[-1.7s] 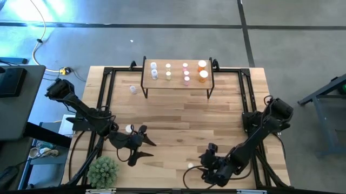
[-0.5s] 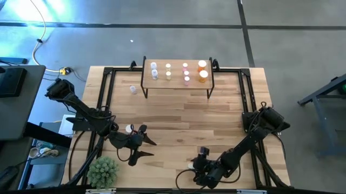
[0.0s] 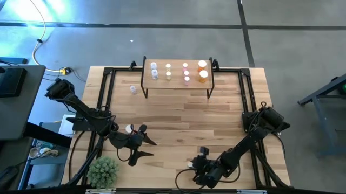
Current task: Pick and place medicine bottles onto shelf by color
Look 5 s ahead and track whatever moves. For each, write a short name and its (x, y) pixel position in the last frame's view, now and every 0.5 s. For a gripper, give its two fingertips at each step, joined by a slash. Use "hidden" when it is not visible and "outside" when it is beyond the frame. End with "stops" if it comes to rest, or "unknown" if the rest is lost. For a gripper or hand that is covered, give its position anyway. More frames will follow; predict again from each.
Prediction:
small pale green bottle with white cap: (190, 165) (186, 166) (182, 166) (174, 161) (168, 157) (163, 152) (163, 152) (163, 151) (164, 149) (168, 141) (171, 130)
robot's left gripper: (156, 145)/(154, 155) (157, 144)/(155, 153) (157, 144)/(155, 153) (159, 146)/(158, 155) (163, 150)/(162, 159) (165, 148)/(163, 157) (164, 150)/(163, 155) (164, 151)/(163, 155) (165, 149)/(164, 153) (169, 140)/(169, 144) (171, 131)/(172, 134)
robot's right gripper: (190, 167)/(190, 163) (188, 167)/(189, 164) (184, 169)/(184, 165) (173, 163)/(173, 159) (165, 158)/(165, 154) (162, 154)/(163, 151) (162, 153)/(163, 149) (162, 154)/(163, 150) (168, 156)/(169, 146) (168, 144)/(169, 134) (169, 135)/(170, 125)

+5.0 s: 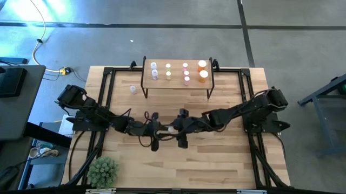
small pale green bottle with white cap: (171, 130) (172, 126) (172, 121) (172, 119) (172, 110) (171, 90) (172, 69) (170, 75) (169, 79) stops
robot's left gripper: (171, 131)/(172, 134) (173, 123)/(173, 126) (174, 120)/(174, 123) (174, 119)/(174, 124) (170, 110)/(172, 119) (162, 98)/(164, 106) (158, 95)/(161, 103) stops
robot's right gripper: (169, 135)/(170, 125) (170, 128)/(171, 121) (170, 124)/(171, 119) (170, 123)/(171, 119) (170, 115)/(171, 111) (167, 86)/(168, 82) (168, 70)/(170, 67) (166, 81)/(168, 78) stops

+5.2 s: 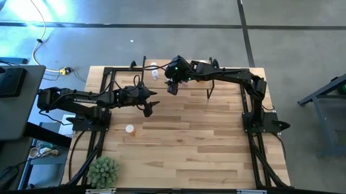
white medicine bottle: hidden hidden hidden hidden (133, 90) hidden hidden hidden hidden hidden (125, 71)
robot's left gripper: (157, 94)/(160, 101) (157, 94)/(160, 101) (156, 94)/(159, 102) (146, 93)/(150, 100) (128, 92)/(135, 96) (125, 88)/(132, 91) (128, 88)/(135, 90) (129, 88)/(137, 90) (130, 88)/(134, 89) (128, 85)/(132, 86) (123, 76)/(127, 77)
robot's right gripper: (166, 83)/(167, 77) (166, 83)/(168, 77) (171, 81)/(172, 75) (181, 98)/(182, 91) (187, 106)/(188, 100) stops

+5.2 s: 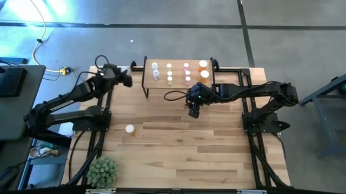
white medicine bottle: (125, 71) (136, 68) (148, 74) (155, 80) stops
robot's left gripper: (122, 70)/(126, 71) (133, 65)/(137, 68) (147, 73)/(150, 76) (153, 79)/(156, 82) (153, 78)/(156, 81) (152, 78)/(156, 82) (152, 77)/(157, 82) (153, 76)/(158, 81) (150, 72)/(155, 78) (145, 77)/(150, 83) (144, 79)/(149, 85)
robot's right gripper: (186, 105)/(188, 99) (186, 105)/(188, 99) (186, 105)/(188, 99) (186, 105)/(188, 99) (186, 105)/(188, 99) (186, 105)/(188, 99) (186, 105)/(188, 99) (186, 105)/(188, 99) (184, 104)/(186, 98) (173, 88)/(175, 81) (179, 58)/(183, 52)

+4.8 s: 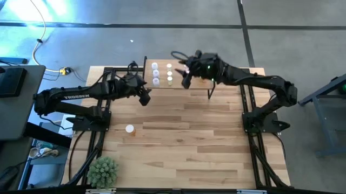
robot's left gripper: (147, 83)/(151, 89) (141, 75)/(147, 81) (139, 73)/(144, 78) stops
robot's right gripper: (175, 70)/(179, 64) (177, 50)/(181, 44) (166, 66)/(167, 60) (160, 72)/(161, 69) (160, 73)/(160, 72) (159, 75)/(160, 74) (159, 74)/(159, 73) (159, 75)/(159, 74) (159, 84)/(159, 83) (157, 89)/(157, 88) (156, 88)/(156, 86)

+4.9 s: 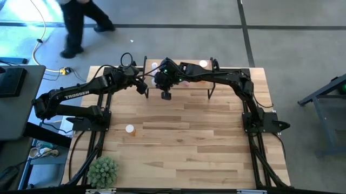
robot's left gripper: (139, 73)/(144, 78) (139, 73)/(145, 78) (141, 79)/(146, 84) (140, 89)/(145, 96) (140, 104)/(144, 111) (136, 113)/(140, 119) (131, 115)/(135, 121) (126, 121)/(132, 127) (127, 125)/(133, 132) (128, 127)/(133, 133) (132, 129)/(137, 133)
robot's right gripper: (156, 88)/(156, 87) (156, 85)/(156, 83) (158, 88)/(158, 87) (171, 100)/(171, 99) (182, 110)/(182, 109) (192, 110)/(192, 109) (201, 112)/(201, 110) (203, 117)/(203, 116) (202, 120)/(202, 119) stops

